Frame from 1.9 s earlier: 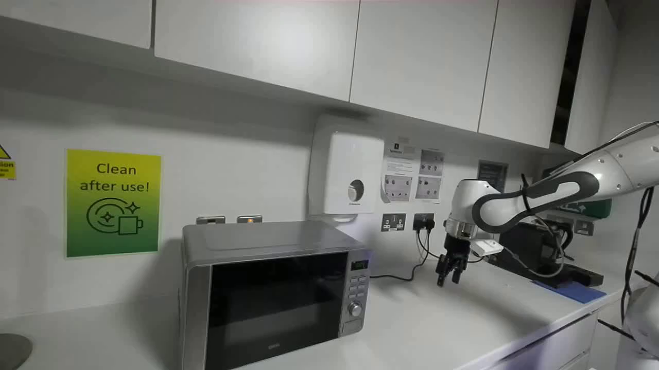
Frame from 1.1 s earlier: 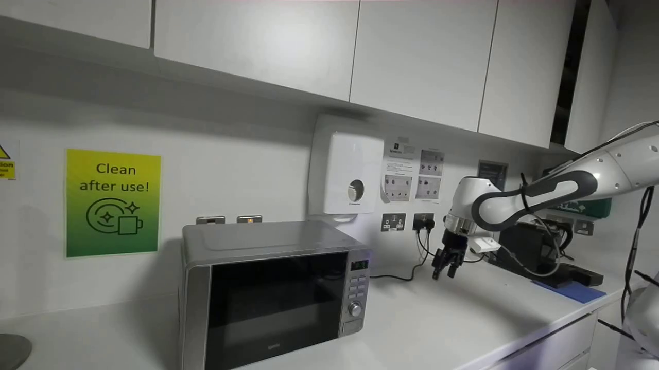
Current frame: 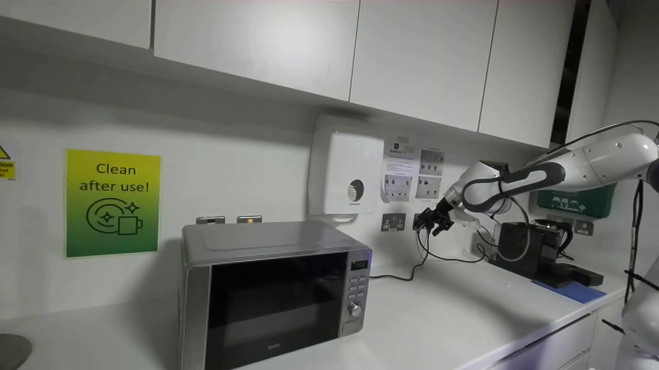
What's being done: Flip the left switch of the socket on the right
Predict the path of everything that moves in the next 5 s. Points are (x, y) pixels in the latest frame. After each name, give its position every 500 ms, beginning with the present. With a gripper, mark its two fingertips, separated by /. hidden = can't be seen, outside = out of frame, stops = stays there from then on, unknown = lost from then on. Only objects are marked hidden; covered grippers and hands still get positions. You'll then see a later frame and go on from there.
gripper: (432, 234)/(417, 229) (444, 225)/(428, 221) (455, 220)/(439, 219) (457, 222)/(445, 222) (452, 220)/(450, 220) (450, 219)/(450, 219) (449, 219)/(449, 219) (449, 219)/(449, 219) (443, 223)/(443, 223) (433, 222)/(432, 222) (429, 218)/(429, 218)

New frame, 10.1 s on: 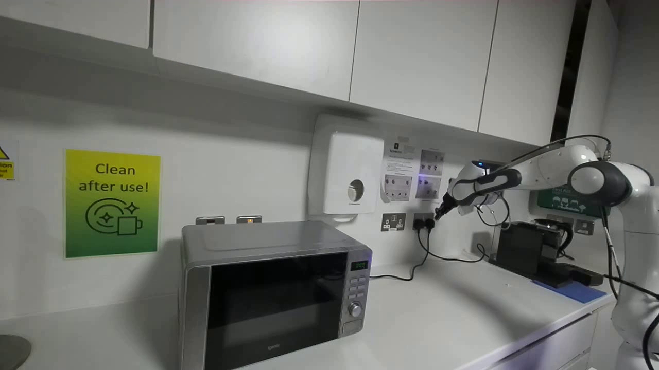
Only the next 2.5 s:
gripper: (436, 219)/(436, 219) (446, 220)/(446, 220) (459, 221)/(459, 221) (471, 222)/(471, 222) (481, 225)/(481, 225) (485, 229)/(485, 229)

